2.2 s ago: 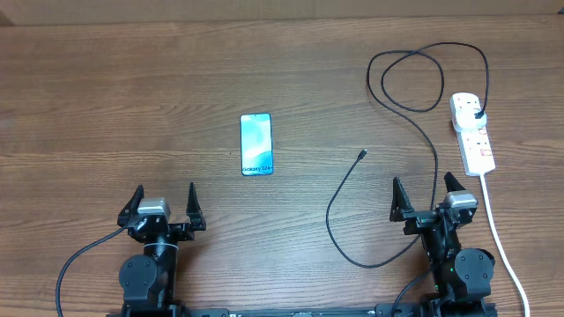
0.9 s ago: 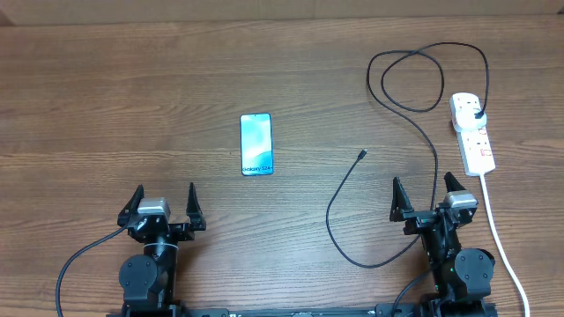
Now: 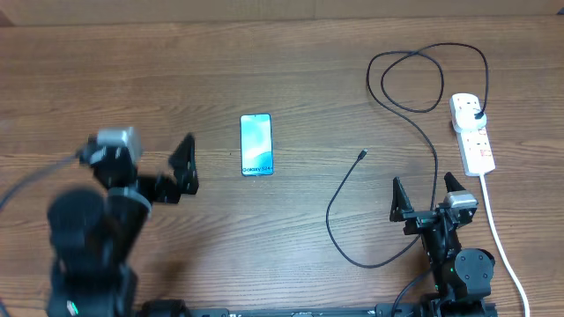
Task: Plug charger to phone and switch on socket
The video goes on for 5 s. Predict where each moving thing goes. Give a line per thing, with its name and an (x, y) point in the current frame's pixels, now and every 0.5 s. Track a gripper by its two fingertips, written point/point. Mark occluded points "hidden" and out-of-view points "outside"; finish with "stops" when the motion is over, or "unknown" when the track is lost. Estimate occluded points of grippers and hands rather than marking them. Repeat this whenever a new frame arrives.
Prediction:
robot's left gripper: (136, 135)/(190, 136) (184, 108)/(232, 107) (227, 103)/(271, 98) (216, 83)/(262, 75) (230, 116)/(269, 109) (235, 128)/(273, 122) (240, 139)/(278, 135) (240, 149)/(277, 145) (239, 138)/(276, 135) (238, 152)/(276, 149) (239, 152)/(276, 150)

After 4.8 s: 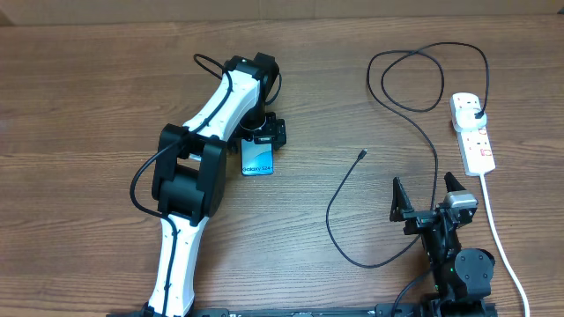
blue-screen Galaxy smartphone: (256, 144) (256, 144) (258, 144) (259, 139) (268, 118) (278, 98) (280, 89) (281, 84) stops
robot's left gripper: (238, 153)/(276, 150) (241, 151)/(276, 149) (244, 150)/(274, 149) (245, 147)/(276, 147) (271, 144)/(295, 131) (275, 111)/(283, 85) (280, 99)/(282, 69) stops
robot's right gripper: (397, 180)/(444, 174) (397, 180)/(444, 174) (397, 180)/(444, 174) (397, 180)/(444, 174) (397, 180)/(444, 174) (397, 179)/(444, 173) (389, 188)/(430, 164) (389, 135)/(435, 129) (368, 168)/(405, 177) (339, 158)/(378, 163) (294, 117)/(336, 109)

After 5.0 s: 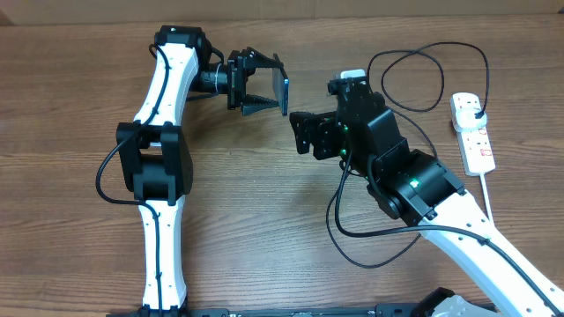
blue-screen Galaxy smartphone: (281, 85) (281, 85) (281, 85) (280, 82) (280, 80) (280, 78) (280, 78) (279, 78) (278, 77) (283, 76) (295, 86)
robot's left gripper: (280, 99)/(282, 66) (280, 99)/(282, 66) (280, 99)/(282, 66) (281, 97)/(282, 64) (281, 96)/(282, 64) (281, 95)/(282, 63) (281, 95)/(282, 63) (281, 95)/(282, 63) (280, 95)/(282, 63) (281, 95)/(282, 56) (281, 83)/(282, 59)
robot's right gripper: (294, 117)/(336, 109) (268, 105)/(306, 96) (273, 91)/(300, 85) (275, 96)/(298, 91) (277, 100)/(295, 96) (278, 98)/(292, 95) (281, 96)/(291, 94) (282, 93)/(288, 92) (286, 92)/(287, 92) (289, 88)/(289, 88) (296, 84)/(296, 84)

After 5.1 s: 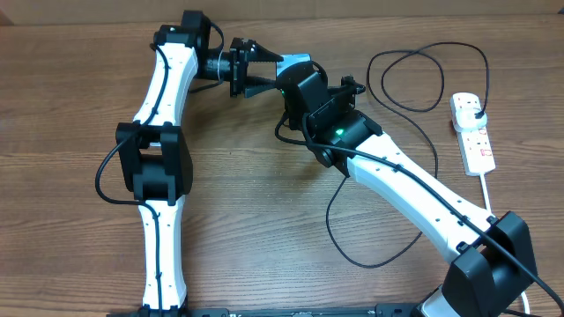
blue-screen Galaxy smartphone: (296, 87) (293, 90) (291, 92) (290, 93) (289, 93) (277, 79) (258, 78) (245, 60) stops
robot's left gripper: (282, 81)/(283, 58) (291, 79)/(293, 61) (291, 78)/(293, 65) (291, 76)/(292, 67) (292, 73)/(292, 72) (276, 73)/(276, 72) (259, 74)/(260, 74) (244, 57)/(245, 56) stops
robot's right gripper: (296, 84)/(296, 84) (295, 83)/(295, 84) (293, 88)/(293, 88) (291, 89)/(291, 89) (290, 77)/(290, 98) (348, 53)/(382, 81) (351, 121)/(383, 139) (351, 150)/(373, 161) (356, 162)/(368, 169) (358, 163)/(363, 166) (358, 162)/(361, 164)

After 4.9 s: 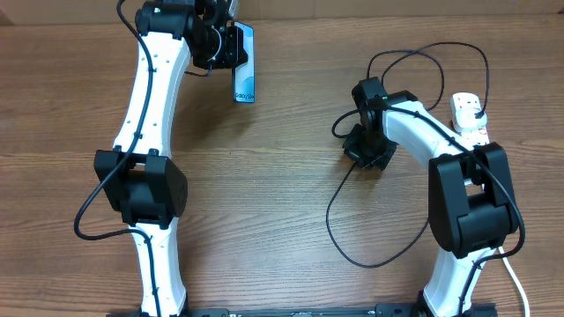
robot's right gripper: (358, 162)/(361, 164) (358, 162)/(359, 162) (353, 150)/(353, 150) (353, 182)/(353, 182) (344, 178)/(360, 185) (341, 180)/(372, 187) (337, 171)/(360, 177) (340, 175)/(354, 179) (345, 178)/(353, 180) (349, 178)/(354, 180) (350, 178)/(353, 179)

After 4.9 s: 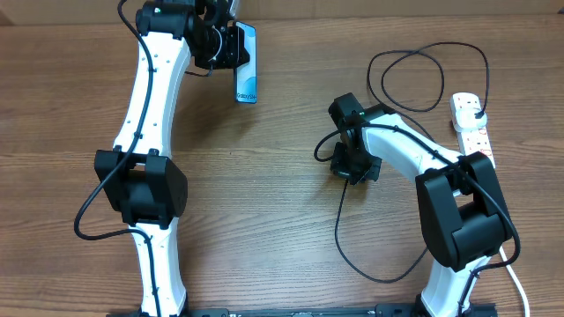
blue-screen Galaxy smartphone: (246, 63) (255, 56) (269, 47) (288, 39) (289, 42) stops
black charger cable: (411, 151) (411, 148) (409, 142) (402, 131) (396, 124) stops
robot's left gripper: (246, 58)/(246, 58) (246, 58)/(246, 58) (280, 31)/(281, 31) (289, 32)/(289, 32) (291, 36)/(291, 36) stops
robot's right gripper: (350, 178)/(354, 179) (351, 177)/(351, 177) (331, 149)/(331, 149) (310, 128)/(310, 128) (297, 111)/(297, 111) (291, 113)/(291, 113) stops

